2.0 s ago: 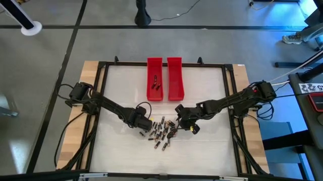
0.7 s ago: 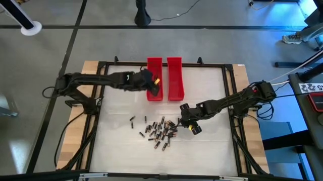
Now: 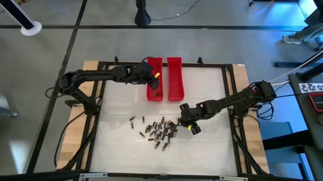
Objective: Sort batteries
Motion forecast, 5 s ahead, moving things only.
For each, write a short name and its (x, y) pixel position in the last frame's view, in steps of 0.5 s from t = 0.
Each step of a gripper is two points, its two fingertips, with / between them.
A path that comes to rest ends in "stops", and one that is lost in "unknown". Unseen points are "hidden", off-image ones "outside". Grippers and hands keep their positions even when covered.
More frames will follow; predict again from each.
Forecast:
black and copper battery: (173, 128) (173, 128) (173, 128) (173, 126) (173, 124) hidden (177, 81) (176, 79) (174, 84) (174, 87) (174, 87)
robot's left gripper: (153, 78)/(156, 80) (151, 91)/(154, 95) (148, 105)/(151, 108) (147, 106)/(149, 110) (149, 107)/(151, 111) (147, 110)/(149, 114) (145, 113)/(147, 117) (145, 114)/(147, 117) (145, 114)/(146, 118) (145, 115)/(146, 119) (142, 119)/(143, 122)
robot's right gripper: (184, 126)/(181, 119) (183, 125)/(179, 119) (181, 126)/(176, 121) (182, 123)/(179, 120) (181, 121)/(181, 121) (182, 115)/(182, 114) (177, 91)/(177, 90) (177, 77)/(177, 77) (175, 79)/(176, 76) (175, 80)/(176, 75) (173, 102)/(173, 97)

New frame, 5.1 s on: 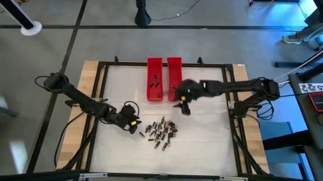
black and copper battery: hidden hidden hidden hidden hidden hidden hidden hidden (145, 112) (149, 112) (155, 112)
robot's left gripper: (140, 118)/(141, 121) (132, 112)/(135, 115) (131, 114)/(134, 117) (129, 113)/(131, 116) (130, 115)/(133, 119) (130, 116)/(132, 119) (130, 117)/(131, 119) (131, 117)/(131, 117) (142, 113)/(142, 113) (151, 112)/(151, 112) (156, 112)/(156, 112)
robot's right gripper: (173, 107)/(172, 102) (173, 124)/(172, 118) (171, 125)/(170, 119) (174, 125)/(174, 119) (175, 125)/(175, 119) (175, 125)/(175, 119) (175, 125)/(175, 119) (176, 122)/(176, 116) (165, 123)/(164, 117) (157, 116)/(157, 109) (157, 114)/(157, 107)

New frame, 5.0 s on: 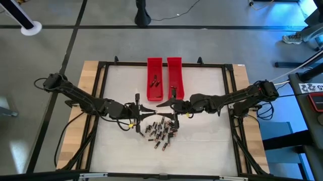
black and copper battery: (155, 112) (157, 111) (157, 110) (163, 101) (172, 76) hidden (171, 79) (170, 82) stops
black and copper battery: (132, 125) (132, 125) (132, 125) (132, 125) (132, 125) (132, 125) (132, 125) (132, 125) hidden (125, 127) (117, 129)
robot's left gripper: (156, 112)/(156, 112) (159, 111)/(159, 111) (159, 110)/(159, 110) (152, 103)/(153, 109) (139, 102)/(142, 107) (140, 102)/(142, 106) (139, 102)/(142, 106) (130, 108)/(134, 111) (132, 119)/(135, 121) (133, 120)/(135, 122) (137, 118)/(137, 118)
robot's right gripper: (157, 114)/(157, 107) (157, 113)/(157, 107) (157, 110)/(157, 109) (162, 100)/(162, 99) (171, 77)/(171, 76) (173, 75)/(175, 73) (172, 82)/(175, 77) (168, 109)/(168, 103) (168, 123)/(168, 117) stops

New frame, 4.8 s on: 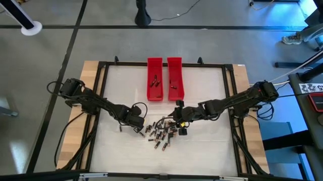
black and copper battery: (121, 128) (112, 130) (104, 133) (97, 135) stops
robot's left gripper: (134, 120)/(135, 120) (145, 114)/(146, 115) (155, 118)/(155, 119) (159, 114)/(159, 115) stops
robot's right gripper: (168, 123)/(168, 116) (164, 121)/(164, 115) (159, 118)/(160, 111) (159, 119)/(159, 112) (159, 113)/(159, 109) (159, 113)/(159, 112) (159, 114)/(159, 113) (159, 116)/(159, 112) (159, 115)/(158, 109) (156, 115)/(156, 108) (154, 115)/(154, 108)

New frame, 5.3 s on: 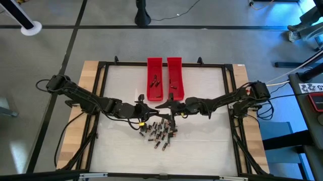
black and copper battery: (158, 112) (158, 112) (161, 104) (167, 90) (171, 82) (173, 80) (171, 90) stops
robot's left gripper: (158, 113)/(158, 113) (158, 112)/(158, 113) (158, 110)/(158, 112) (151, 108)/(153, 113) (150, 110)/(152, 114) (150, 109)/(152, 113) (150, 110)/(152, 114) (149, 119)/(149, 124) (151, 121)/(151, 125) stops
robot's right gripper: (155, 113)/(155, 107) (156, 112)/(156, 107) (156, 111)/(156, 110) (165, 91)/(165, 90) (173, 77)/(173, 77) (173, 78)/(175, 75) (173, 79)/(176, 74) (168, 114)/(167, 108) (168, 122)/(169, 116) (171, 122)/(173, 117) (171, 122)/(173, 117)

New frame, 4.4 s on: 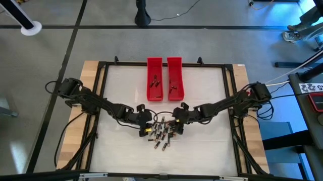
black and copper battery: (172, 123) (172, 123) (172, 123) (172, 123) (170, 116) (160, 96) (153, 81) stops
robot's left gripper: (152, 119)/(152, 124) (152, 119)/(153, 124) (152, 119)/(153, 123) (152, 120)/(153, 124) (151, 117)/(152, 122) (149, 112)/(150, 116) (148, 114)/(149, 119) (146, 115)/(147, 119) (133, 122)/(135, 126) (112, 129)/(116, 131) (137, 135)/(138, 139)
robot's right gripper: (171, 122)/(172, 117) (171, 122)/(173, 117) (171, 125)/(173, 120) (173, 123)/(174, 121) (171, 116)/(171, 115) (159, 91)/(160, 90) (152, 82)/(153, 81) (152, 83)/(154, 78) (163, 101)/(163, 96) (168, 115)/(169, 109) (171, 116)/(171, 110)

